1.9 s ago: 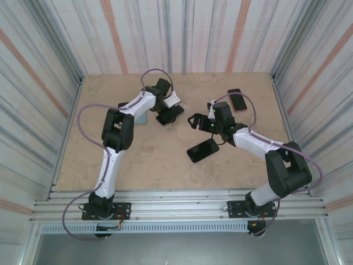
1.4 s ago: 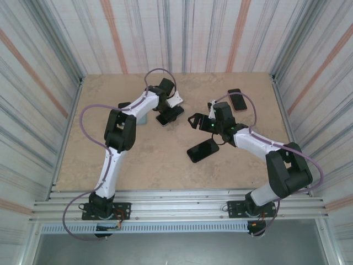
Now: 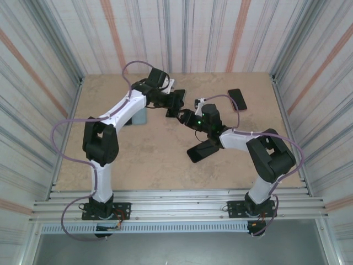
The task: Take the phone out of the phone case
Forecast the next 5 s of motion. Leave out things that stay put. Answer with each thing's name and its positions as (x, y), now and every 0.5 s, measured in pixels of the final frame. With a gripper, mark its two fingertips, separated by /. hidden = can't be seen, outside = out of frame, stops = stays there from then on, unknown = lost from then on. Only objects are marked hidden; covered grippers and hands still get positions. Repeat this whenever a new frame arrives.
black smartphone with light blue rim: (175, 103) (177, 105) (183, 99) (184, 92) (182, 86) (182, 82) (183, 81) (184, 80) stops
clear phone case with white ring: (175, 103) (177, 105) (183, 99) (184, 92) (182, 86) (182, 82) (183, 81) (184, 80) stops
robot's left gripper: (170, 104)/(182, 105) (170, 105)/(183, 105) (166, 92)/(179, 88) (176, 84)/(181, 77) (181, 77)/(182, 72) (182, 73)/(182, 72) (182, 72)/(182, 70) (182, 77)/(182, 75) (178, 75)/(179, 73) stops
robot's right gripper: (174, 113)/(181, 117) (174, 114)/(175, 114) (182, 110)/(182, 110) (182, 101)/(182, 102) (180, 96)/(180, 97) (181, 93)/(181, 94) (184, 95)/(185, 99) (184, 100)/(185, 103) (185, 97)/(185, 99) stops

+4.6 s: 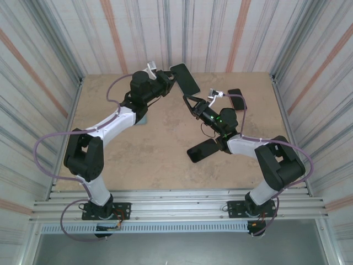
black smartphone with light blue rim: (185, 79) (187, 81) (188, 79) (187, 79) (185, 83) (185, 87) stops
clear phone case with white ring: (185, 79) (187, 81) (188, 79) (187, 79) (185, 83) (185, 87) stops
robot's left gripper: (178, 74)/(178, 72) (180, 75)/(180, 74) (181, 73)/(181, 72) (178, 66)/(179, 65) (183, 73)/(183, 74) (183, 76)/(183, 76) stops
robot's right gripper: (184, 96)/(185, 97) (186, 99)/(187, 99) (193, 104)/(193, 104) (197, 107)/(201, 106) (189, 110)/(191, 105) (187, 112)/(188, 109) (186, 110)/(186, 108) (184, 111)/(185, 109) (184, 112)/(184, 110) (186, 107)/(187, 103) (185, 113)/(186, 107)

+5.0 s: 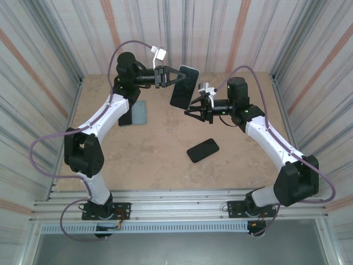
black smartphone with light blue rim: (185, 88) (184, 87) (184, 85) (184, 86) (185, 86) (183, 83) (183, 81) (182, 83) (183, 82) (188, 79) (188, 78)
clear phone case with white ring: (185, 88) (184, 87) (184, 85) (184, 86) (185, 86) (183, 83) (183, 82) (182, 83) (183, 83) (188, 79) (188, 78)
robot's left gripper: (185, 75)/(185, 76) (185, 75)/(185, 75) (185, 74)/(184, 74) (186, 74)/(186, 74) (186, 76)/(186, 76) (180, 72)/(180, 71) (176, 73)/(176, 71) (175, 75)/(175, 73) (175, 82)/(176, 72) (175, 95)/(177, 81) (184, 97)/(185, 86)
robot's right gripper: (185, 113)/(186, 107) (184, 112)/(184, 110) (184, 109)/(184, 108) (186, 107)/(186, 105) (187, 100)/(189, 96) (188, 94)/(191, 93) (188, 92)/(189, 94) (189, 92)/(189, 93) (188, 92)/(188, 93) (195, 86)/(195, 87) (193, 87)/(193, 88)

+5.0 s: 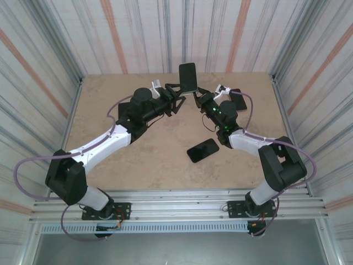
black smartphone with light blue rim: (188, 78) (186, 78) (185, 78) (186, 78) (185, 79) (187, 78) (183, 79) (180, 83) (163, 92) (158, 100) (159, 103)
clear phone case with white ring: (188, 78) (186, 78) (185, 78) (186, 79) (185, 79) (187, 79) (184, 80) (184, 82) (189, 86) (184, 93) (180, 98)
robot's left gripper: (184, 97)/(185, 86) (186, 96)/(187, 87) (186, 96)/(187, 87) (186, 95)/(187, 88) (185, 95)/(186, 88) (185, 93)/(186, 87) (184, 86)/(184, 82) (183, 86)/(183, 85) (165, 98)/(165, 97) (159, 106)/(159, 105) (160, 104)/(160, 103)
robot's right gripper: (193, 87)/(193, 88) (191, 87)/(191, 88) (190, 87)/(190, 88) (190, 88)/(190, 89) (190, 88)/(190, 89) (190, 89)/(190, 89) (186, 89)/(186, 90) (186, 93)/(186, 94) (193, 95)/(193, 96) (187, 99)/(188, 100) (183, 105)/(184, 106)

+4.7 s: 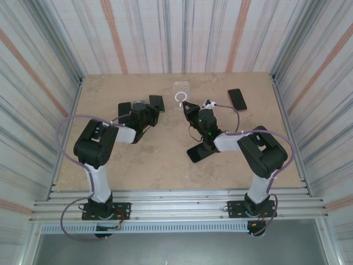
clear phone case with white ring: (181, 96) (180, 99) (179, 101) (178, 103) (177, 106) (176, 108) stops
robot's left gripper: (159, 107)/(160, 106) (162, 105)/(162, 104) (163, 108)/(163, 107) (162, 117)/(163, 110) (159, 122)/(161, 112) (154, 122)/(157, 112) (153, 118)/(157, 105) (152, 115)/(158, 101) (145, 107)/(157, 97) (147, 110)/(160, 106) (150, 116)/(162, 113)
robot's right gripper: (184, 103)/(184, 104) (183, 106)/(183, 107) (182, 107)/(183, 108) (181, 109)/(181, 110) (180, 110)/(180, 111) (181, 112)/(182, 113) (177, 111)/(179, 113) (177, 113)/(183, 117) (182, 107)/(196, 114) (191, 128)/(208, 137) (199, 144)/(215, 156)

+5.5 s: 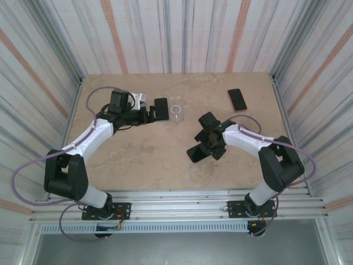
black smartphone in black case: (203, 150) (203, 150) (203, 151) (203, 151) (202, 150) (202, 141) (200, 130) (199, 126) (198, 123) (194, 120) (185, 111)
robot's left gripper: (151, 118)/(163, 115) (151, 120)/(163, 117) (152, 120)/(164, 116) (152, 119)/(164, 116) (156, 120)/(168, 117) (166, 131)/(176, 130) (176, 132)/(184, 133) (187, 131)/(192, 131) (194, 125)/(196, 125) (192, 124)/(193, 124) (181, 113)/(182, 113)
robot's right gripper: (200, 142)/(214, 155) (199, 144)/(212, 157) (201, 144)/(212, 157) (202, 146)/(210, 157) (201, 143)/(208, 154) (200, 133)/(207, 146) (200, 121)/(204, 135) (199, 117)/(202, 132) (200, 115)/(203, 129) (200, 113)/(203, 132) (202, 109)/(210, 124)

